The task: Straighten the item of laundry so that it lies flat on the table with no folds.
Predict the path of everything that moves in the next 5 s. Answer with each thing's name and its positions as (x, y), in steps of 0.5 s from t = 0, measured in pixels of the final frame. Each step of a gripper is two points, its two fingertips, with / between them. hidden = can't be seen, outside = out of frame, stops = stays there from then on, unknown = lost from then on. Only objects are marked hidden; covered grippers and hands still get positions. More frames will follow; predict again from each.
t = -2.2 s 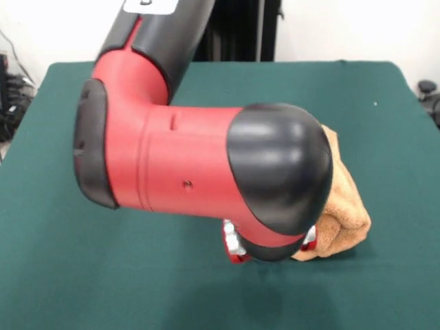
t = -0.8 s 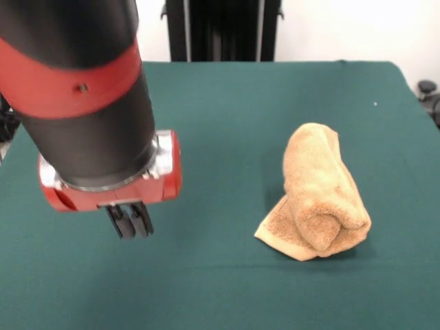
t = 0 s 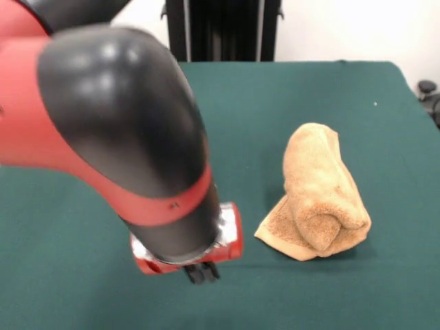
gripper: (206, 278)/(206, 278) (247, 279)/(247, 279) (273, 277)/(273, 277) (284, 261)/(284, 261) (279, 247)/(279, 247) (284, 234)/(261, 243) (265, 228)/(234, 239) (257, 225)/(227, 235) (267, 226)/(237, 237) (270, 237)/(240, 247) (268, 237)/(239, 247)

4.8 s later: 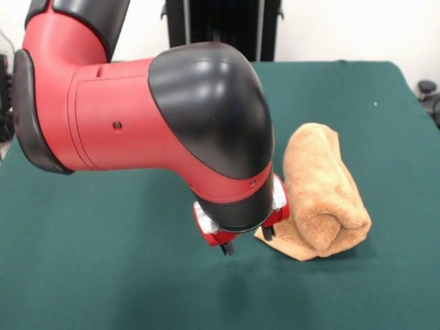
gripper: (268, 237)/(239, 247) (270, 236)/(242, 246) (276, 233)/(247, 244) (277, 232)/(249, 243) (282, 232)/(254, 242) (281, 229)/(253, 239) (280, 231)/(253, 241) (280, 235)/(253, 244) (265, 241)/(258, 244) (263, 244)/(263, 244) (262, 242)/(262, 242)

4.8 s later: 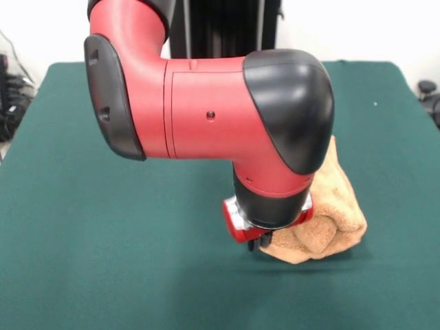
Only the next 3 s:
gripper: (262, 244)/(262, 244) (250, 231)/(250, 231) (207, 220)/(207, 220) (185, 216)/(185, 216) (188, 236)/(188, 236) (215, 244)/(215, 244) (245, 243)/(219, 249)

